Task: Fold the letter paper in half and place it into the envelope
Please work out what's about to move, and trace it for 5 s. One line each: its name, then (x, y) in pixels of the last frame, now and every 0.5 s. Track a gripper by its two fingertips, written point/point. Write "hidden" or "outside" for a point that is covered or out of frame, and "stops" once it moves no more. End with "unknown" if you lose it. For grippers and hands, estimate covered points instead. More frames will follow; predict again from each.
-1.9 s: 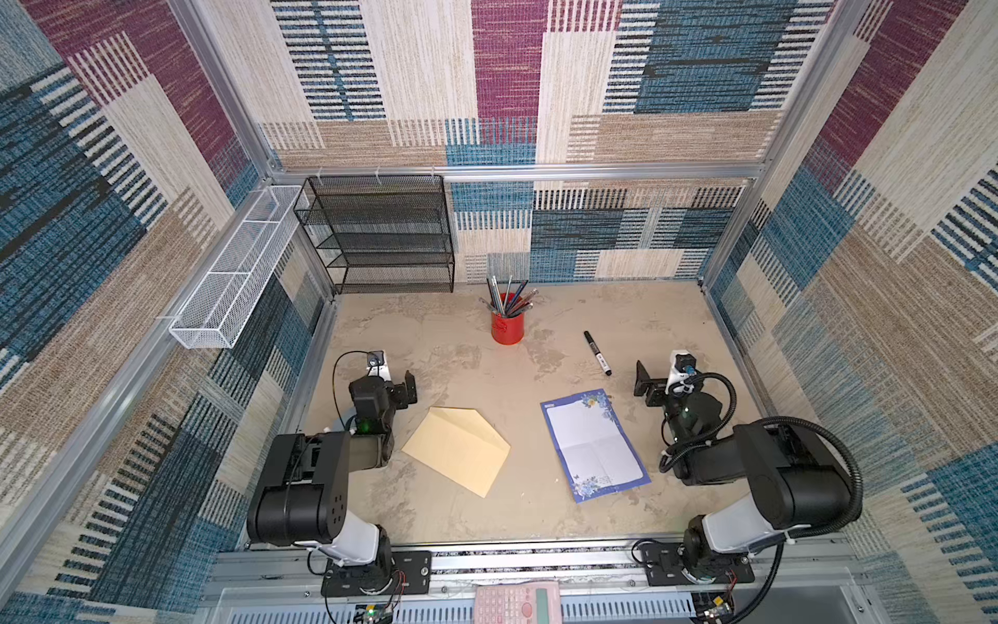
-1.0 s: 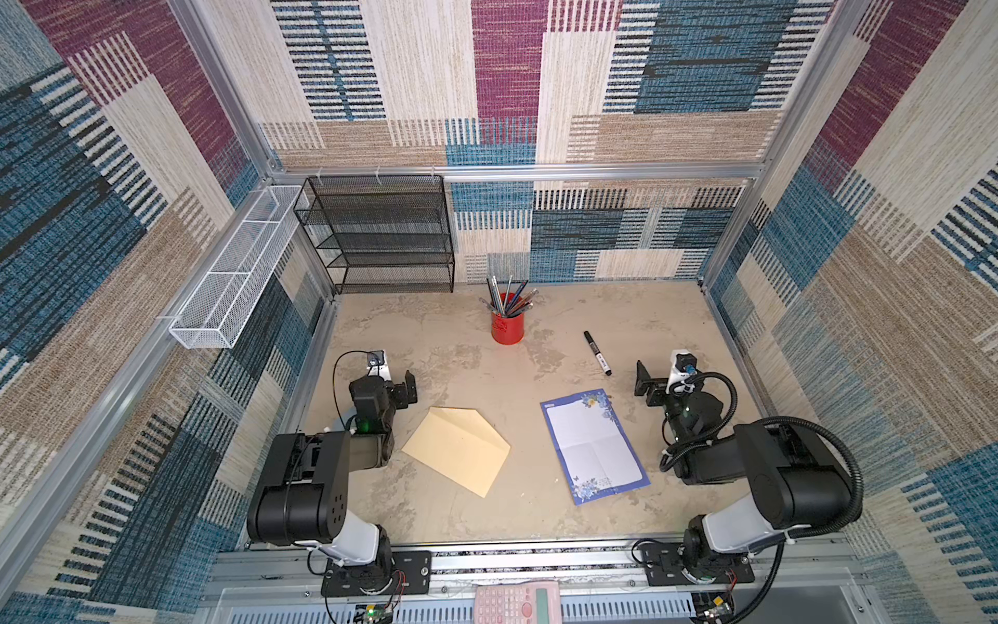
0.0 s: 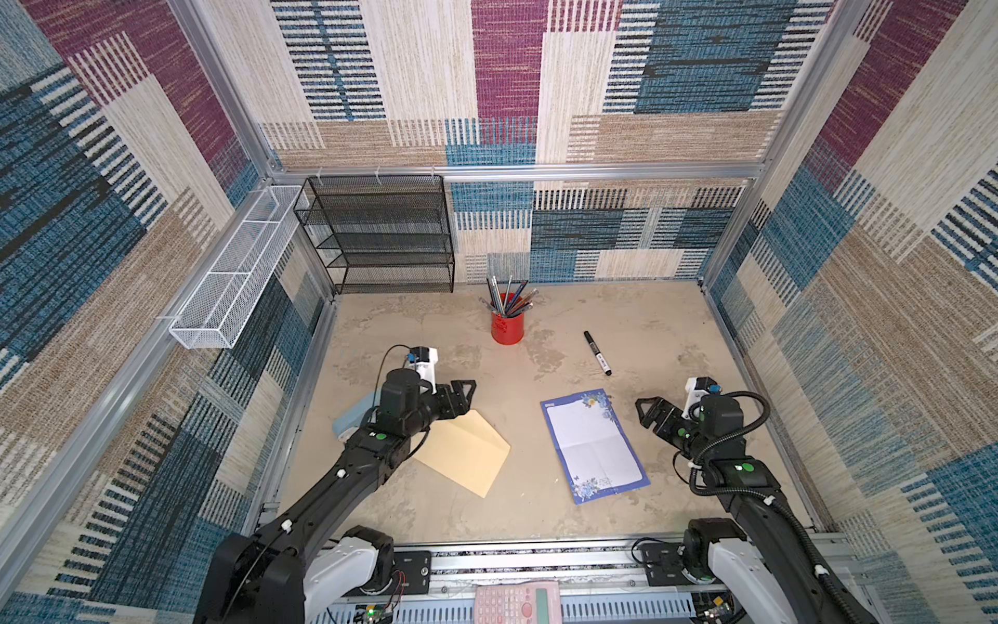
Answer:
blue-bordered letter paper: (594, 445) (594, 445) (594, 443) (591, 434) (586, 421) (584, 425) (583, 428) (583, 427) stops
robot's left gripper: (448, 387)/(473, 383) (497, 400)/(523, 401) (530, 403)/(556, 409) (541, 414)/(565, 420) (540, 417)/(564, 424) (543, 417)/(566, 424) (547, 417)/(569, 424) (547, 417)/(569, 423) (547, 417)/(568, 422) (547, 416)/(568, 421) (533, 400)/(560, 407)
robot's right gripper: (638, 402)/(665, 419) (635, 435)/(657, 459) (630, 450)/(649, 472) (629, 453)/(641, 467) (627, 437)/(637, 447) (625, 423)/(638, 434) (633, 443)/(651, 457) (619, 458)/(633, 474) (613, 455)/(621, 466) (615, 450)/(616, 452) (615, 445)/(615, 446)

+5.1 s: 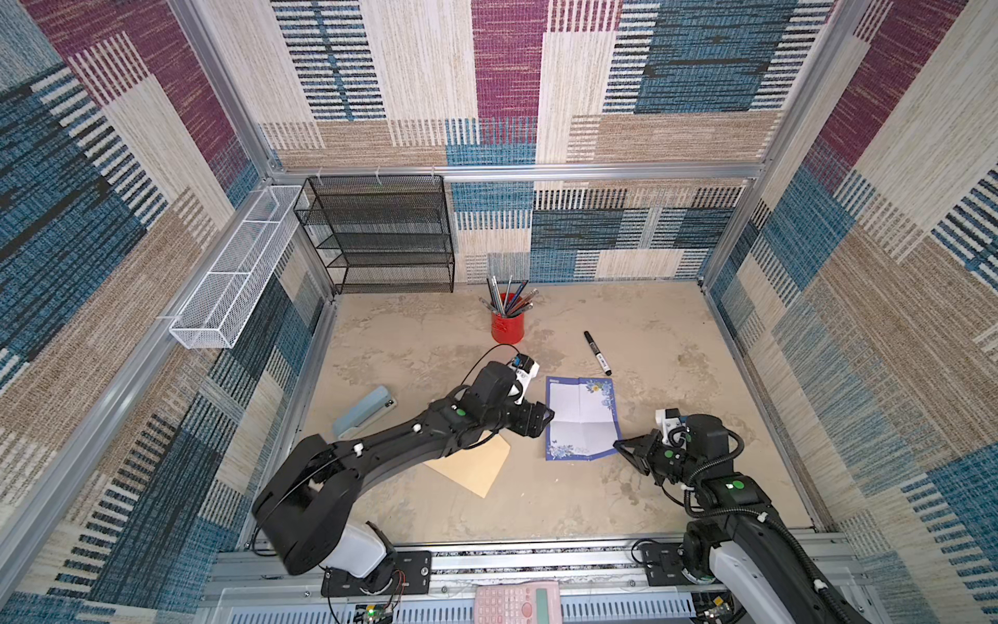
blue-bordered letter paper: (582, 418) (579, 410) (579, 409) (577, 412) (579, 409) (580, 411) (567, 423) (565, 433) stops
robot's left gripper: (526, 404)/(552, 414) (518, 424)/(535, 449) (541, 432)/(550, 458) (549, 431)/(558, 457) (556, 428)/(561, 441) (556, 429)/(556, 429) (552, 441)/(552, 441) (553, 425)/(553, 426) (541, 426)/(542, 428) (543, 421)/(545, 424) (540, 413)/(547, 421)
robot's right gripper: (614, 444)/(614, 445) (610, 429)/(611, 430) (610, 427)/(611, 428) (610, 429)/(610, 430) (609, 433)/(610, 435) (616, 402)/(629, 421) (612, 384)/(631, 400) (612, 389)/(631, 402) (598, 399)/(617, 407) (575, 436)/(592, 445) (580, 444)/(595, 453)

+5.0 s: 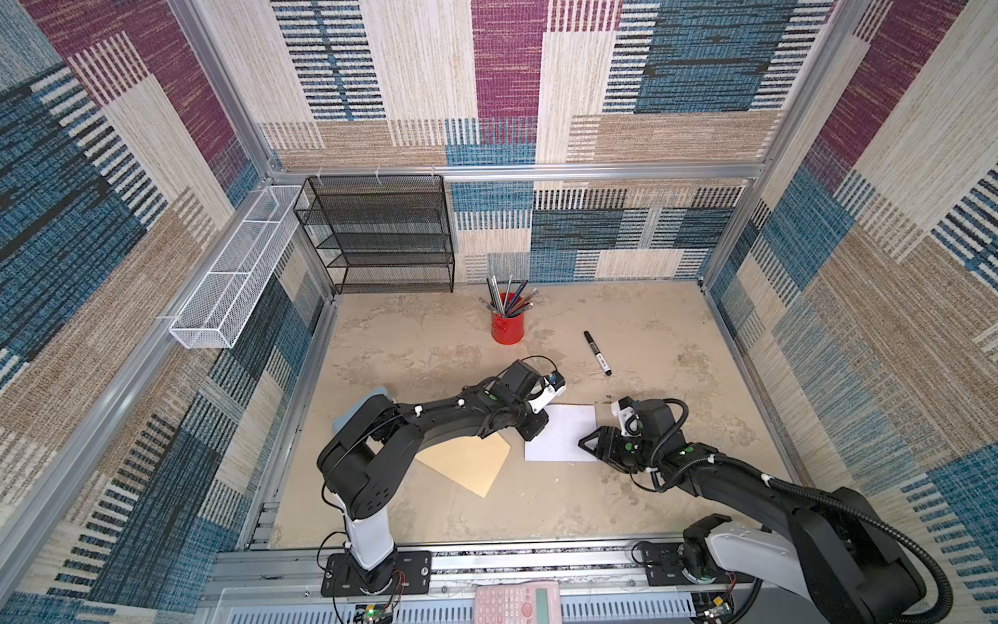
robot's left gripper: (542, 415)/(547, 421) (519, 381)/(542, 400) (516, 401)/(536, 419) (521, 420)/(539, 438) (525, 418)/(544, 435) stops
robot's right gripper: (579, 443)/(594, 453) (581, 441)/(596, 450) (584, 439)/(600, 448) (584, 437)/(600, 446) (570, 434)/(586, 440) (558, 445)/(574, 452) (569, 442)/(584, 450) (598, 433)/(613, 444) (604, 425)/(621, 435) (590, 430)/(606, 437) (584, 431)/(599, 440)

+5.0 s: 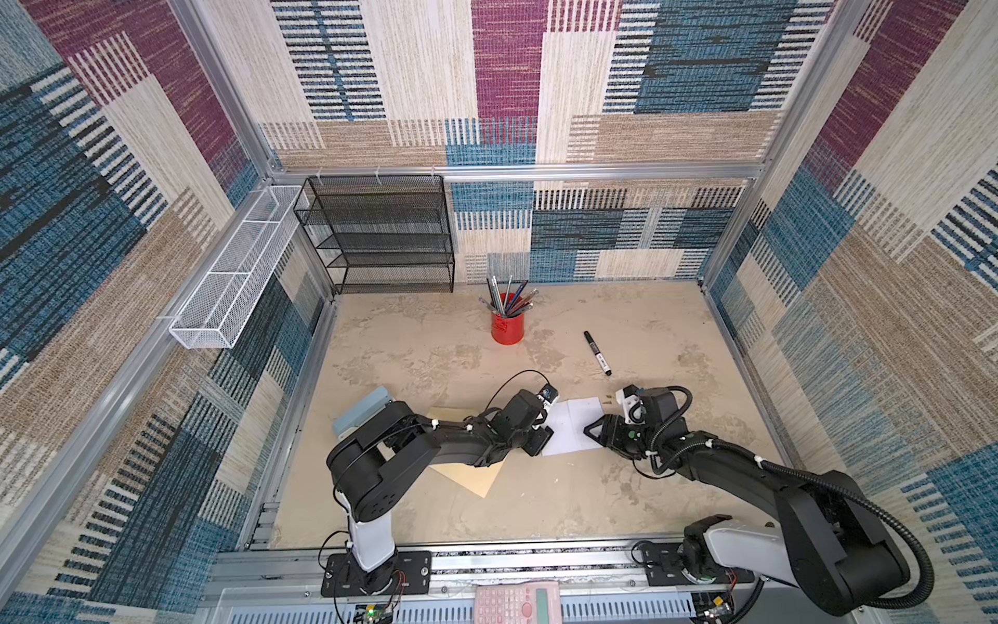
blue-bordered letter paper: (569, 426) (571, 426) (567, 424) (565, 423) (563, 426) (561, 429) (560, 427) (560, 424) (568, 411) (568, 404) (568, 403)
robot's left gripper: (532, 418)/(550, 433) (533, 418)/(551, 433) (535, 417)/(552, 432) (539, 418)/(557, 433) (549, 414)/(568, 429) (553, 414)/(572, 426) (556, 412)/(575, 420) (561, 412)/(569, 415) (563, 409)/(563, 409) (549, 395)/(550, 395) (551, 394)/(551, 394)
robot's right gripper: (585, 430)/(600, 439) (596, 425)/(614, 432) (586, 427)/(604, 433) (580, 428)/(597, 434) (576, 431)/(592, 438) (575, 432)/(590, 439) (574, 431)/(589, 438) (574, 431)/(589, 438) (577, 428)/(593, 435) (590, 408)/(606, 411) (582, 415)/(593, 414)

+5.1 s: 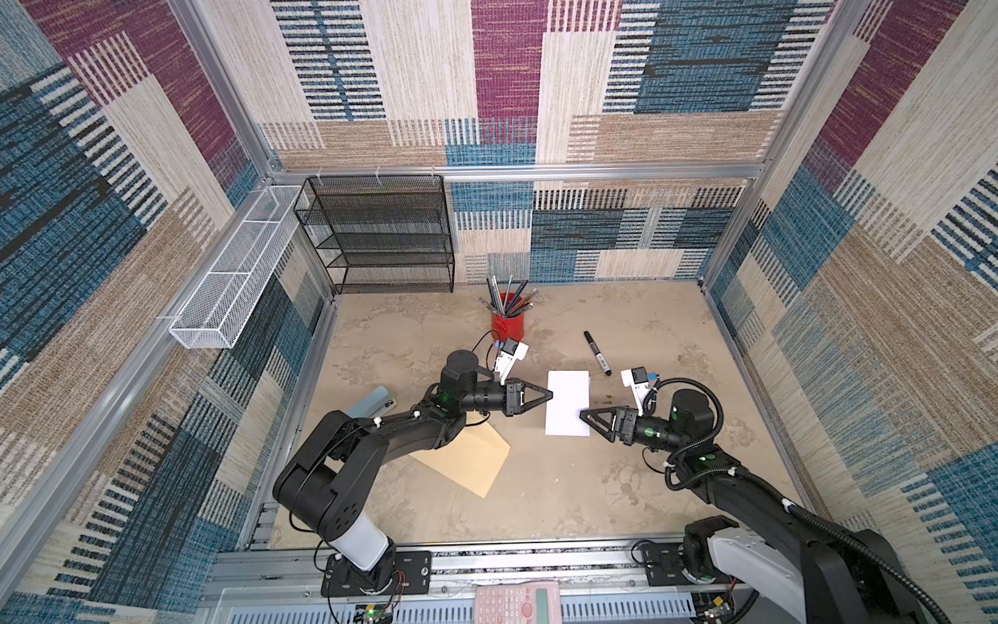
blue-bordered letter paper: (568, 402) (569, 406) (568, 406) (566, 398) (554, 399) (550, 398) (550, 407) (547, 414) (547, 420) (554, 412) (558, 409)
robot's left gripper: (551, 395)/(552, 395) (554, 398)/(554, 398) (544, 395)/(550, 399) (531, 410)/(539, 416) (531, 413)/(539, 419) (538, 417)/(538, 417) (534, 409)/(534, 409) (530, 404)/(533, 406) (530, 400)/(532, 401) (496, 383)/(510, 388) (467, 386)/(484, 398)
robot's right gripper: (581, 414)/(591, 413) (574, 410)/(578, 409) (574, 403)/(574, 403) (572, 395)/(572, 395) (559, 397)/(559, 397) (557, 394)/(557, 394) (556, 403)/(556, 403) (555, 411)/(555, 411) (553, 417)/(553, 417) (555, 411)/(555, 410) (564, 405)/(564, 405)

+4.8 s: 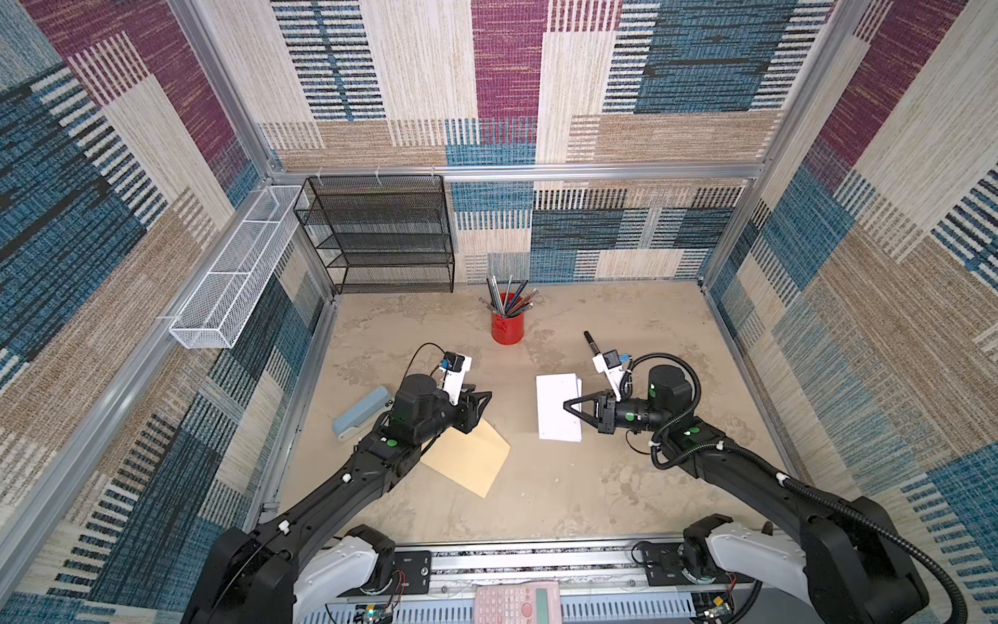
blue-bordered letter paper: (558, 407) (558, 412) (554, 417) (539, 418) (534, 415) (529, 412) (526, 410) (523, 407) (534, 399) (556, 392) (568, 393)
robot's left gripper: (475, 387)/(491, 395) (471, 389)/(482, 405) (502, 397)/(511, 415) (516, 389)/(523, 406) (523, 400)/(523, 401) (518, 397)/(519, 398) (513, 391)/(514, 392) (510, 389)/(511, 389) (503, 379)/(507, 387) (472, 369)/(489, 386) (466, 397)/(474, 418)
robot's right gripper: (564, 405)/(564, 405) (564, 409)/(564, 409) (561, 416)/(561, 415) (544, 418)/(544, 418) (538, 415)/(539, 409) (527, 427)/(527, 420) (516, 430)/(516, 428) (516, 426)/(516, 426) (518, 422)/(518, 422) (558, 406)/(558, 406) (559, 413)/(559, 413)

